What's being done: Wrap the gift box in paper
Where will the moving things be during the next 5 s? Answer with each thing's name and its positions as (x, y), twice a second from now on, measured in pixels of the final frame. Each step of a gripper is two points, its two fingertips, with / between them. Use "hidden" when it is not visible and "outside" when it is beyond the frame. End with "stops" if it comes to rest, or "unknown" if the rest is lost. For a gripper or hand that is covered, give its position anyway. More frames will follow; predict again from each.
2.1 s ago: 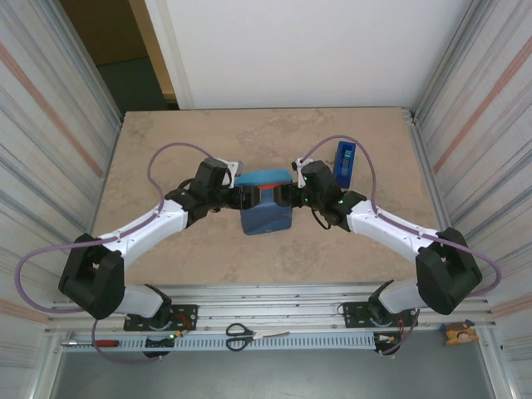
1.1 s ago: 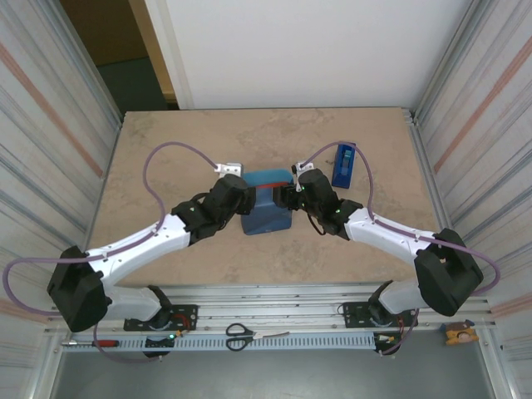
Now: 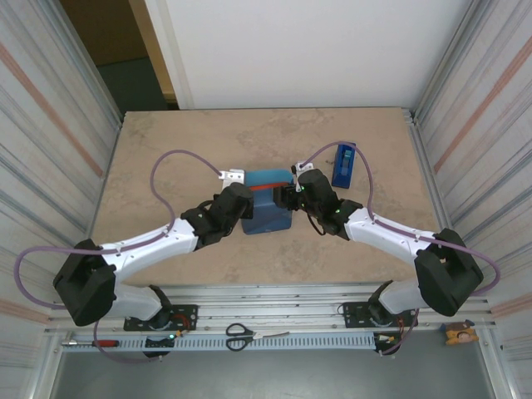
robot's left gripper: (238, 192)/(248, 193) (241, 190)/(243, 190) (243, 187)/(243, 187) (244, 184)/(244, 184) (244, 179)/(245, 179) (241, 175)/(242, 175) (226, 167)/(254, 172) (232, 186)/(258, 191) stops
robot's right gripper: (278, 190)/(294, 187) (278, 190)/(295, 187) (278, 190)/(295, 187) (278, 190)/(295, 187) (277, 190)/(295, 187) (277, 190)/(295, 187) (277, 190)/(296, 187) (277, 190)/(296, 187) (282, 176)/(300, 173) (307, 178)/(316, 180) (289, 186)/(298, 187)

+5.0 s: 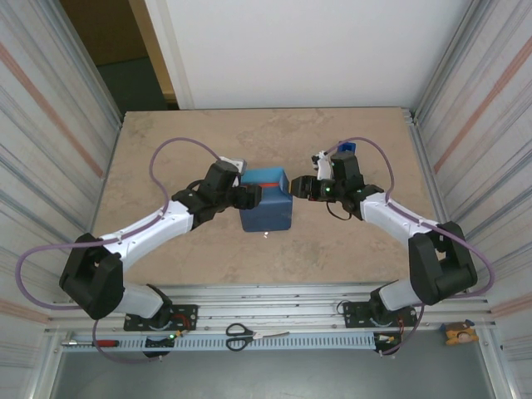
robot's left gripper: (234, 188)/(257, 192) (234, 188)/(257, 192) (234, 188)/(257, 192) (234, 188)/(257, 192) (234, 189)/(257, 192) (228, 180)/(246, 181) (272, 185)/(272, 185) (273, 191)/(274, 191) stops
robot's right gripper: (289, 186)/(298, 187) (287, 186)/(297, 187) (283, 182)/(292, 184) (281, 185)/(289, 187) (281, 190)/(289, 192) (277, 191)/(287, 191) (276, 192)/(287, 192) (276, 192)/(287, 192) (279, 189)/(289, 189) (279, 185)/(284, 176) (272, 186)/(274, 179)

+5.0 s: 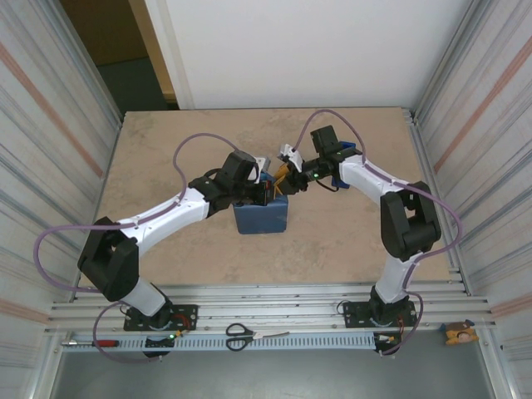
robot's left gripper: (273, 194)/(274, 194) (274, 193)/(274, 193) (273, 193)/(274, 193) (273, 193)/(274, 194) (273, 193)/(274, 194) (273, 193)/(274, 193) (272, 194)/(275, 194) (211, 165)/(216, 164) (229, 189)/(233, 187) (234, 193)/(241, 191) (237, 191)/(244, 191)
robot's right gripper: (273, 186)/(274, 178) (273, 184)/(273, 184) (267, 179)/(267, 179) (263, 176)/(263, 173) (261, 172)/(261, 172) (284, 170)/(290, 160) (278, 190)/(285, 181) (277, 191)/(283, 182) (276, 192)/(282, 182) (276, 191)/(282, 181) (263, 177)/(272, 161)

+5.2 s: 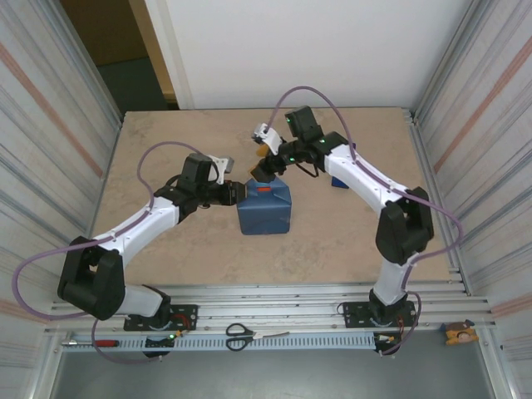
robot's left gripper: (239, 192)/(246, 192) (239, 192)/(246, 192) (239, 192)/(246, 192) (240, 192)/(246, 192) (240, 192)/(246, 192) (240, 192)/(246, 192) (240, 191)/(247, 192) (230, 195)/(244, 193) (233, 190)/(252, 183) (237, 199)/(251, 192) (230, 195)/(246, 185)
robot's right gripper: (250, 171)/(258, 154) (248, 174)/(253, 161) (249, 185)/(251, 178) (251, 184)/(252, 180) (270, 158)/(279, 149) (261, 172)/(266, 164) (264, 188)/(267, 180) stops

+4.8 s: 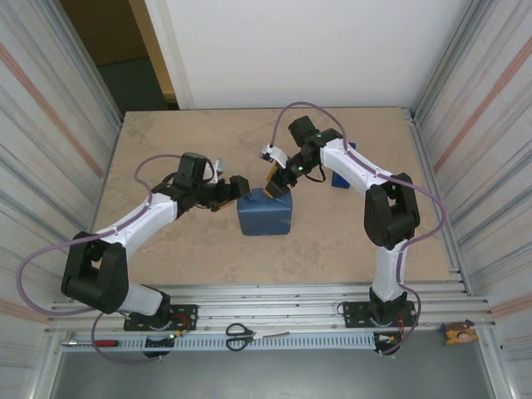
robot's left gripper: (234, 199)/(250, 190) (232, 199)/(246, 190) (233, 200)/(245, 193) (239, 199)/(255, 191) (242, 203)/(255, 198) (242, 203)/(256, 198) (242, 203)/(257, 197) (233, 196)/(249, 187) (237, 199)/(248, 194) (235, 198)/(253, 191) (241, 205)/(255, 200)
robot's right gripper: (264, 192)/(268, 181) (264, 192)/(268, 181) (263, 193)/(267, 182) (264, 193)/(268, 181) (267, 177)/(276, 166) (275, 180)/(298, 179) (275, 200)/(294, 199) stops

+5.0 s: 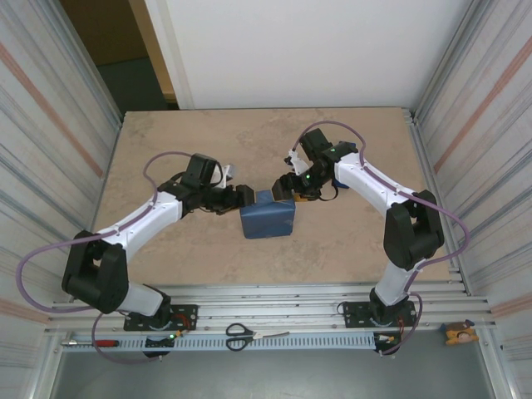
robot's right gripper: (275, 199)/(292, 199) (272, 195)/(291, 195) (276, 199)/(291, 200) (275, 199)/(292, 199) (317, 155)/(342, 160) (345, 157)/(360, 175) (345, 162)/(349, 168) (344, 166)/(346, 168) (345, 166)/(345, 167) (346, 163)/(346, 163) (341, 181)/(341, 182)

